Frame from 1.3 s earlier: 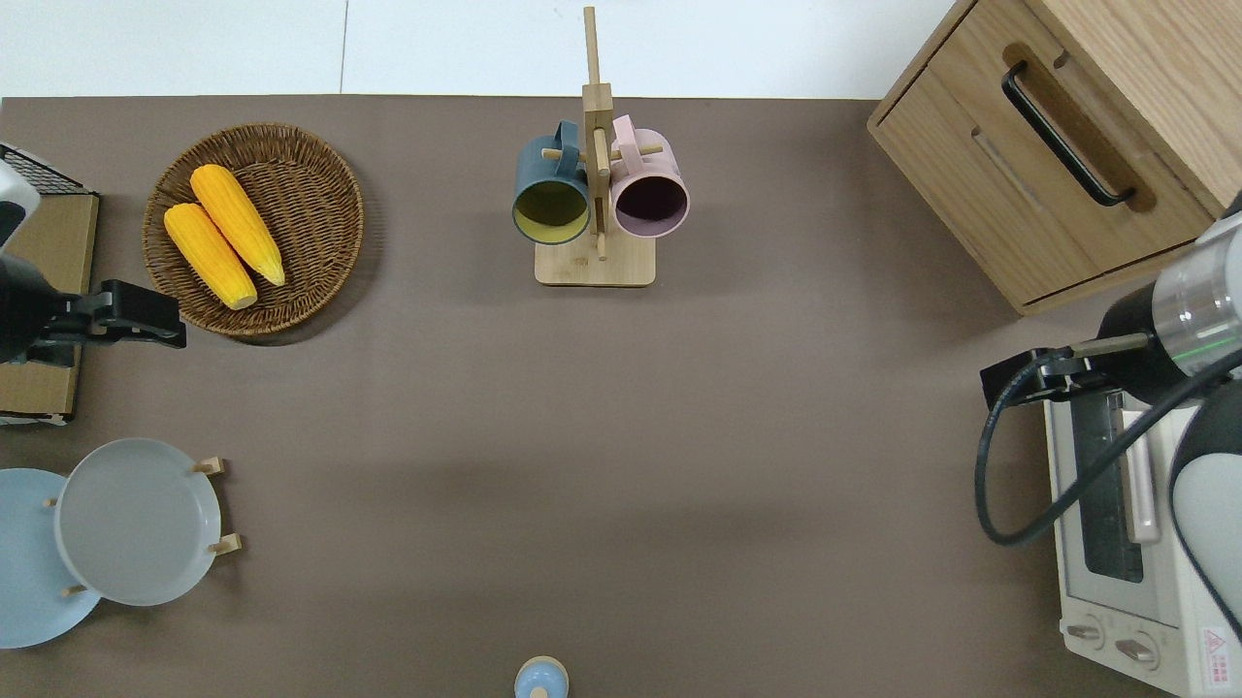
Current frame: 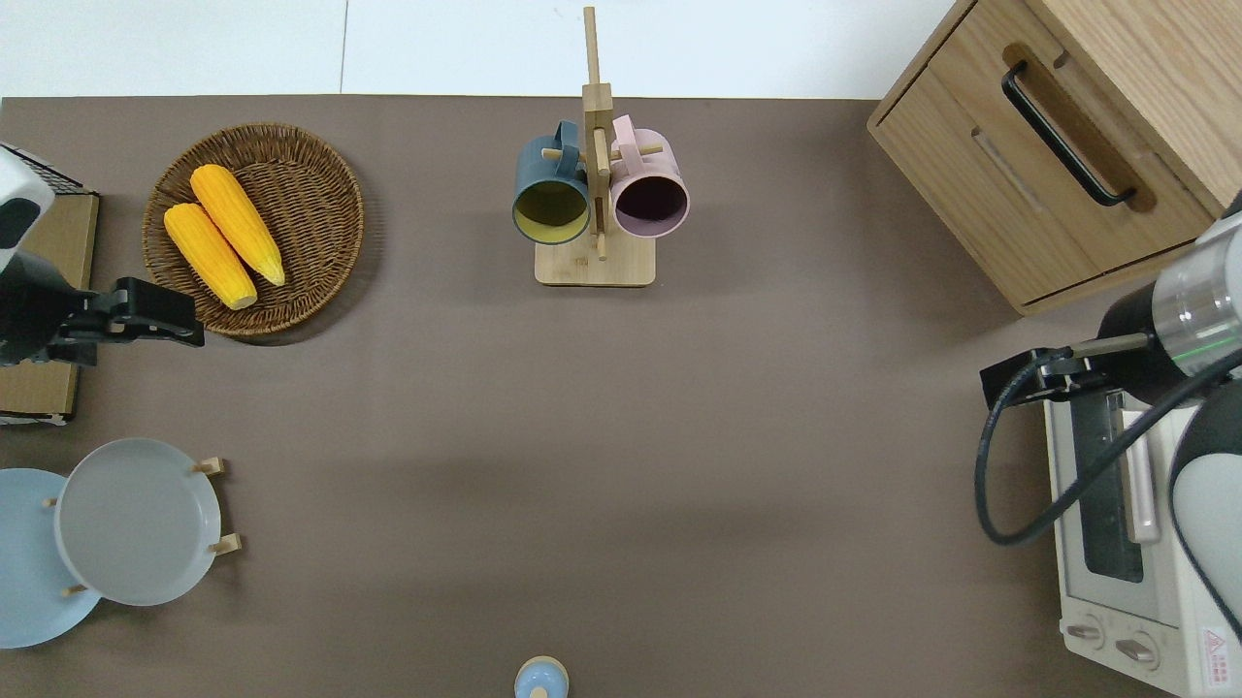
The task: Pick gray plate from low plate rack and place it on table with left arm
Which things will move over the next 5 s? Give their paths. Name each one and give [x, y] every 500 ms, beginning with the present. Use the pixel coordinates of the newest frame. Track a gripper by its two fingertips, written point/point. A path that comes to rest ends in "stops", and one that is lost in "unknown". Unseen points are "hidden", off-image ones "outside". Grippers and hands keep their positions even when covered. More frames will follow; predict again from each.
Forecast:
gray plate: [138, 522] [138, 522] [138, 522] [138, 522] [138, 522] [138, 522] [138, 522] [138, 521] [139, 520] [122, 521] [93, 522]
left gripper: [194, 310]/[204, 335] [195, 368]/[205, 389] [197, 425]/[207, 442] [190, 473]/[200, 486] [153, 484]/[162, 496] [116, 496]/[124, 505] [99, 506]/[106, 513] [104, 511]/[110, 516] [91, 507]/[98, 511] [66, 505]/[74, 509] [32, 503]/[41, 507]

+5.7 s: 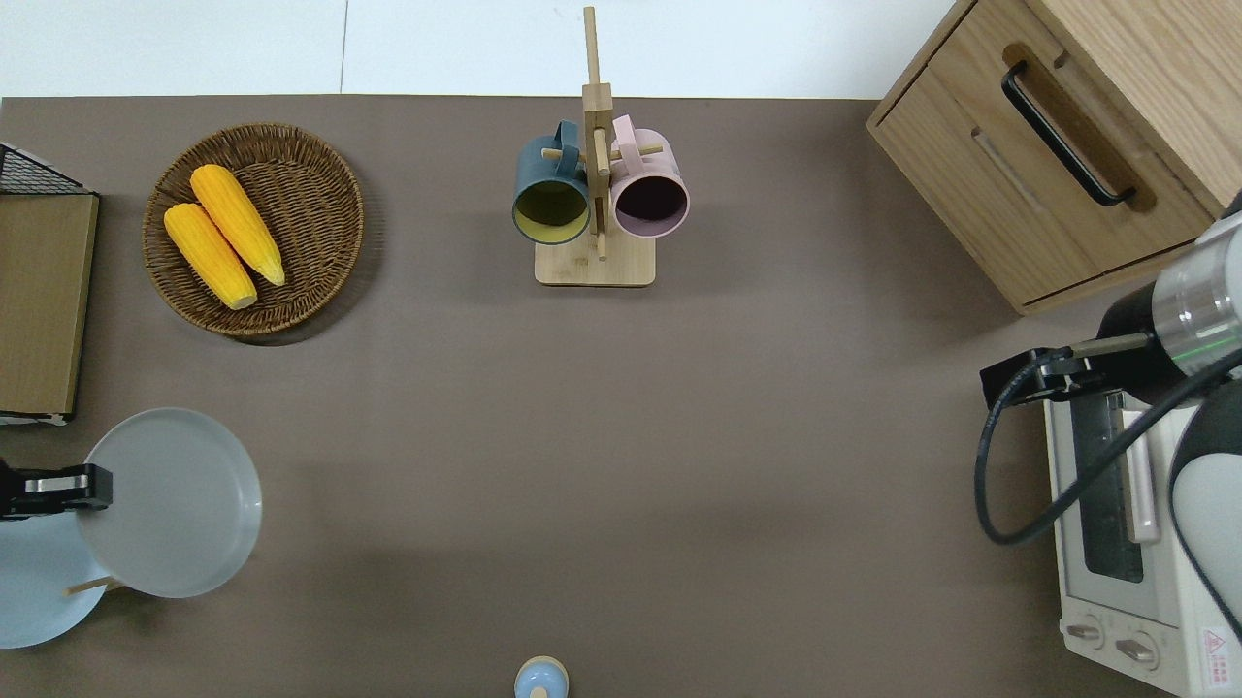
gray plate: [167, 502] [247, 501] [328, 500] [351, 499] [357, 501] [360, 503] [363, 506] stops
left gripper: [103, 485]/[111, 489] [182, 483]/[190, 487] [262, 481]/[270, 485] [291, 479]/[297, 483] [303, 483]/[309, 486] [311, 488]/[316, 490] [318, 493]/[324, 494] [315, 482]/[319, 488] [266, 442]/[276, 452] [216, 419]/[225, 431] [166, 397]/[174, 410]

